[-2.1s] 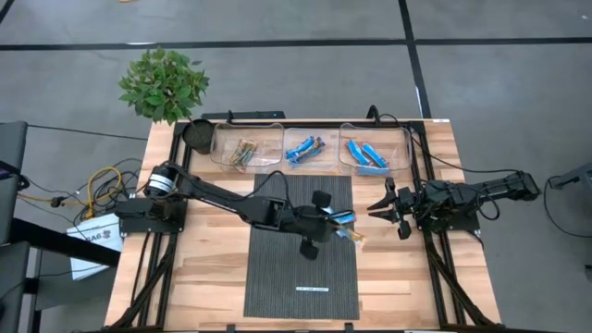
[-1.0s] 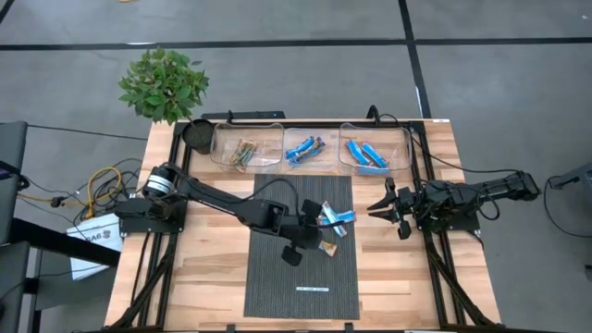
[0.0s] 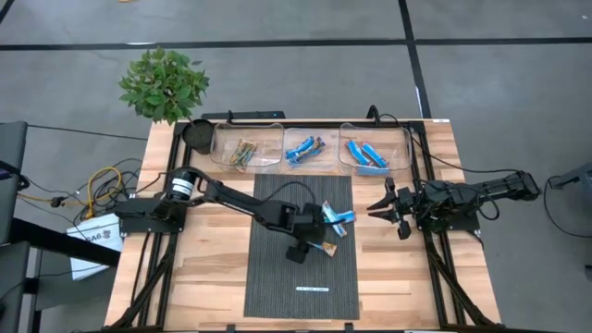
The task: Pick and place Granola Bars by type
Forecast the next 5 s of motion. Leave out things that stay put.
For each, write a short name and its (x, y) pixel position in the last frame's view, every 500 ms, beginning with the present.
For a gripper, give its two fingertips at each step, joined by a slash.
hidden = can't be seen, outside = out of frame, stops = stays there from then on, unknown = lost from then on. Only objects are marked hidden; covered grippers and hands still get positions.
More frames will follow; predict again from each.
tan granola bar: (322, 246) (322, 246) (322, 247) (329, 242) (335, 231) (331, 216) (327, 203) hidden hidden hidden hidden
robot's left gripper: (318, 232)/(313, 246) (316, 237)/(313, 245) (314, 244)/(313, 245) (321, 239)/(321, 240) (329, 228)/(329, 229) (327, 220)/(327, 221) (319, 193)/(319, 194) (296, 163)/(296, 164) (268, 149)/(269, 150) (263, 142)/(263, 143) (252, 141)/(253, 141)

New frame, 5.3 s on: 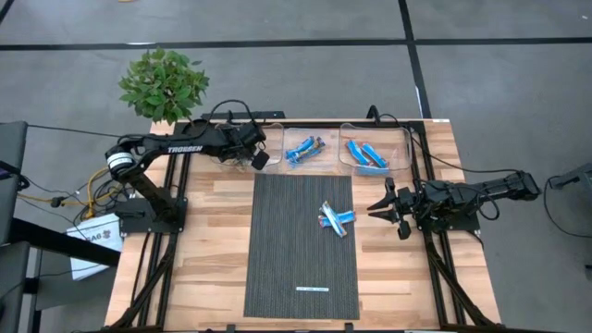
robot's left gripper: (250, 147)/(250, 147) (249, 150)/(250, 151) (249, 148)/(253, 152) (258, 146)/(263, 152) (276, 149)/(278, 157) (288, 185)/(286, 193) (288, 205)/(284, 213) (308, 204)/(303, 211) (328, 207)/(322, 212) (333, 209)/(327, 214) (332, 213)/(326, 217)

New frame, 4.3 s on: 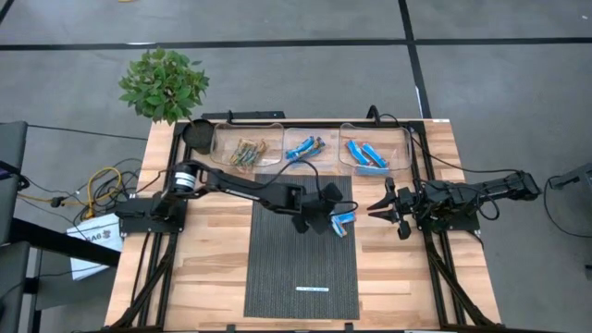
silver and blue granola bar: (334, 219) (333, 220) (332, 220) (332, 217) hidden (316, 207) (316, 207) hidden hidden hidden hidden
robot's left gripper: (333, 208)/(327, 213) (332, 212)/(326, 217) (332, 214)/(326, 219) (329, 217)/(328, 218) (327, 211)/(327, 211) (315, 208)/(315, 208) (308, 207)/(308, 207) (309, 204)/(308, 211) (322, 198)/(320, 206) (320, 198)/(319, 206) (317, 201)/(316, 209)

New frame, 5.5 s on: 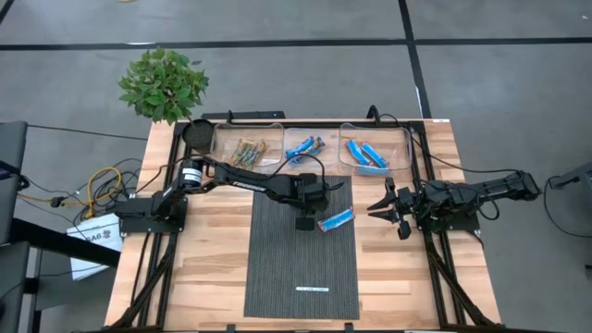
silver and blue granola bar: hidden hidden (321, 185) (318, 182) hidden hidden hidden (252, 150) (253, 154) stops
robot's left gripper: (314, 205)/(314, 206) (317, 205)/(317, 205) (325, 194)/(325, 195) (322, 180)/(323, 181) (311, 165)/(311, 166) (277, 143)/(278, 144) (248, 135)/(249, 136) (245, 139)/(246, 140) (246, 145)/(247, 146) (249, 147)/(251, 148) (248, 146)/(254, 150)

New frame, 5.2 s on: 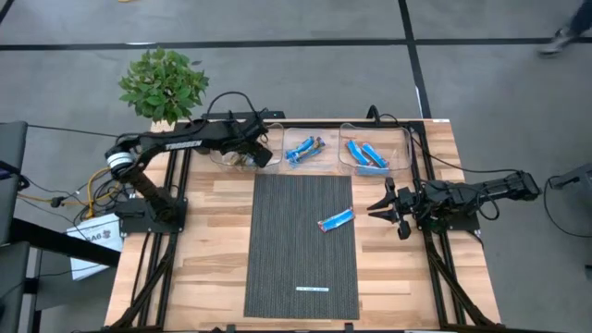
robot's left gripper: (252, 144)/(257, 148) (265, 158)/(267, 166) (267, 208)/(266, 216) (247, 205)/(246, 213) (242, 198)/(241, 206) (235, 192)/(235, 200) stops
robot's right gripper: (368, 214)/(367, 210) (368, 214)/(367, 210) (368, 214)/(367, 210) (368, 214)/(367, 210) (368, 214)/(367, 210) (368, 215)/(367, 210) (368, 215)/(367, 210) (368, 214)/(367, 210) (368, 215)/(367, 210) (368, 211)/(367, 208) (350, 216)/(349, 212)

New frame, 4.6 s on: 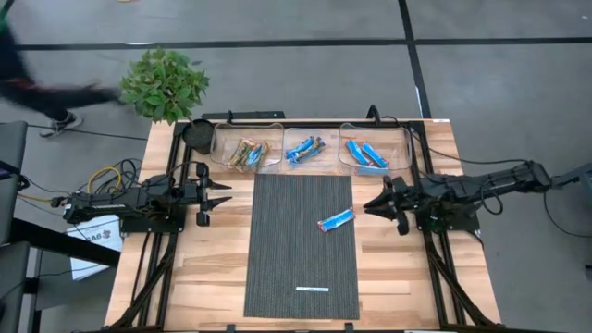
blue granola bar: (336, 219) (336, 219) (336, 219) (336, 219) (336, 219) (336, 218) (330, 213) (329, 200) (338, 180) (356, 146) (371, 126)
robot's right gripper: (365, 211)/(364, 208) (347, 213)/(346, 208) (342, 213)/(339, 201) (345, 225)/(340, 214) (346, 223)/(341, 214) (344, 220)/(342, 217) (340, 218)/(339, 215) (330, 205)/(330, 202) (333, 190)/(333, 186) (340, 150)/(341, 147) (372, 131)/(374, 129)

